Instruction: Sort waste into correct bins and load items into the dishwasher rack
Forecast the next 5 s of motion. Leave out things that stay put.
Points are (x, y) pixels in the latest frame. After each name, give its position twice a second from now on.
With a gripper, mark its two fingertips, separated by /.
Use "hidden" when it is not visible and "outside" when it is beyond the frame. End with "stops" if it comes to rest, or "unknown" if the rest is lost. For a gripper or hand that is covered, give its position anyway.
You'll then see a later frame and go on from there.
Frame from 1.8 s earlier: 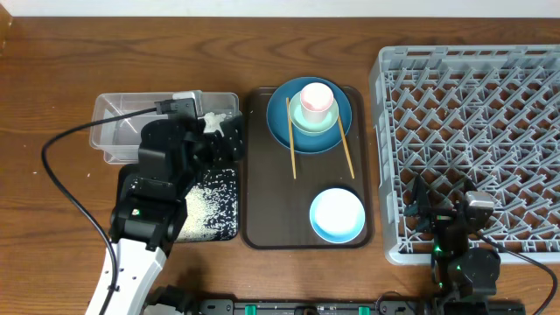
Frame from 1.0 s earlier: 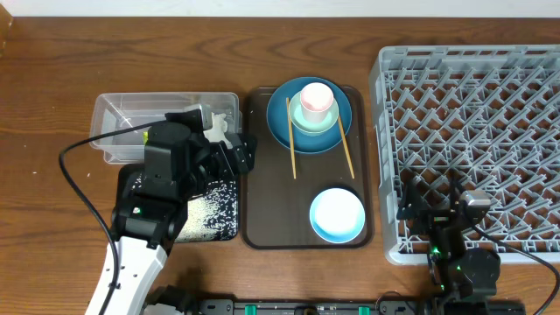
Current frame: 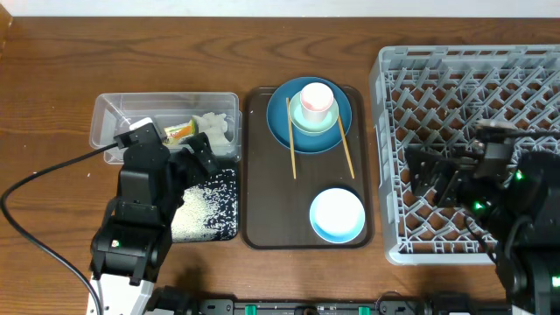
wooden chopstick: (345, 142) (345, 142) (344, 142) (343, 143) (342, 144) (350, 131) (382, 121) (405, 121) (405, 126) (398, 142) (396, 145)
wooden chopstick: (291, 138) (291, 138) (289, 139) (283, 142) (276, 145) (259, 154) (248, 159) stops
mint green bowl: (313, 113) (313, 113) (312, 113) (308, 113) (304, 113) stops
right gripper: (409, 151)/(451, 151) (372, 155)/(404, 148) (352, 152)/(374, 146) (347, 152)/(363, 148) (343, 152)/(352, 150) (351, 145)/(356, 143) (382, 140)/(387, 139) (403, 140)/(408, 140) (403, 140)/(410, 140) (393, 142)/(405, 141) (376, 150)/(400, 145)

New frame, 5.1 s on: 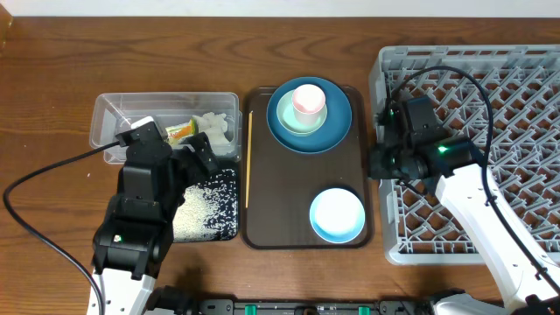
right gripper: (373, 152)/(399, 145) (308, 156)/(337, 149) (287, 162)/(312, 156) (266, 169)/(286, 163) (245, 175)/(261, 170) (244, 176)/(260, 171) stops

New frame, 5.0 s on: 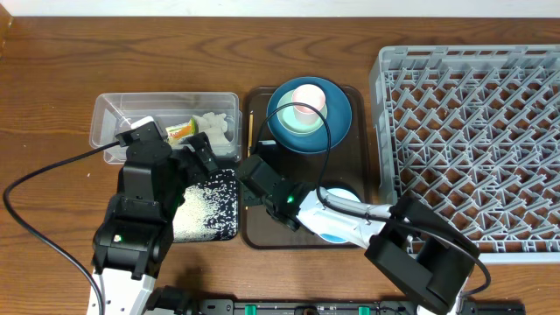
wooden chopstick: (248, 159) (248, 159) (248, 159) (248, 159) (250, 160) (252, 161) (255, 162) (257, 162) (260, 162) stops

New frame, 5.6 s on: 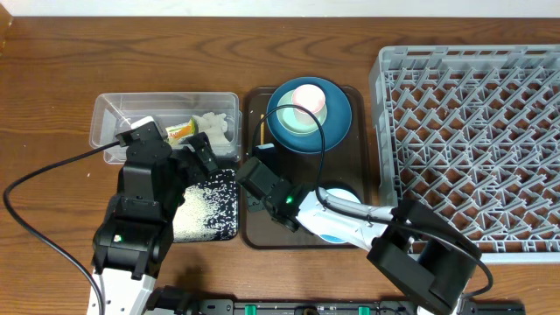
right gripper: (253, 179)/(266, 176) (253, 179)/(266, 176) (254, 179)/(266, 177) (256, 180)/(265, 179) (262, 179)/(269, 178) (264, 175)/(275, 171) (261, 174)/(278, 167) (263, 176)/(280, 169) (263, 177)/(279, 170) (265, 176)/(276, 172) (267, 173)/(273, 171)

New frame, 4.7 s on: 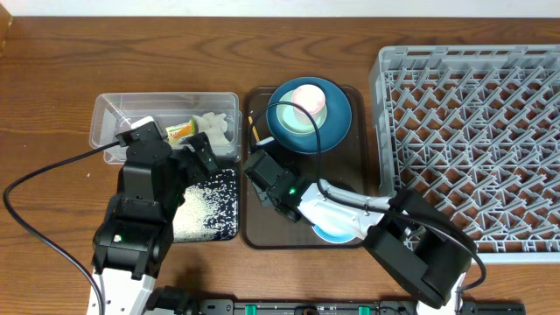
wooden chopstick: (266, 161) (264, 156) (286, 140) (353, 124) (403, 129) (403, 141) (400, 149) stops
right gripper: (267, 176)/(274, 173) (266, 171)/(273, 169) (288, 158)/(294, 156) (352, 139)/(358, 138) (399, 136)/(406, 136) (396, 138)/(406, 137) (391, 140)/(406, 138) (369, 154)/(389, 149) (336, 177)/(358, 168) (311, 202)/(336, 190) (312, 224)/(338, 211)

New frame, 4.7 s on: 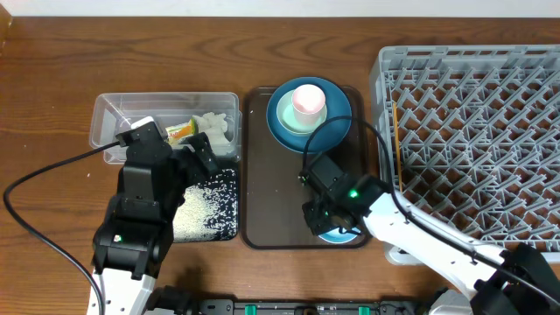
light blue bowl: (337, 215) (337, 215) (337, 215) (340, 218) (341, 215) (335, 187) (348, 148) (432, 63) (455, 55) (450, 75) (455, 89)
right gripper: (313, 215)/(339, 203) (312, 229)/(337, 217) (315, 233)/(336, 220) (319, 234)/(334, 224) (322, 229)/(331, 222) (319, 200)/(328, 194) (334, 159)/(343, 155) (422, 66)/(427, 74) (449, 59)/(452, 65) (450, 77)/(452, 82) (470, 87)/(471, 93)

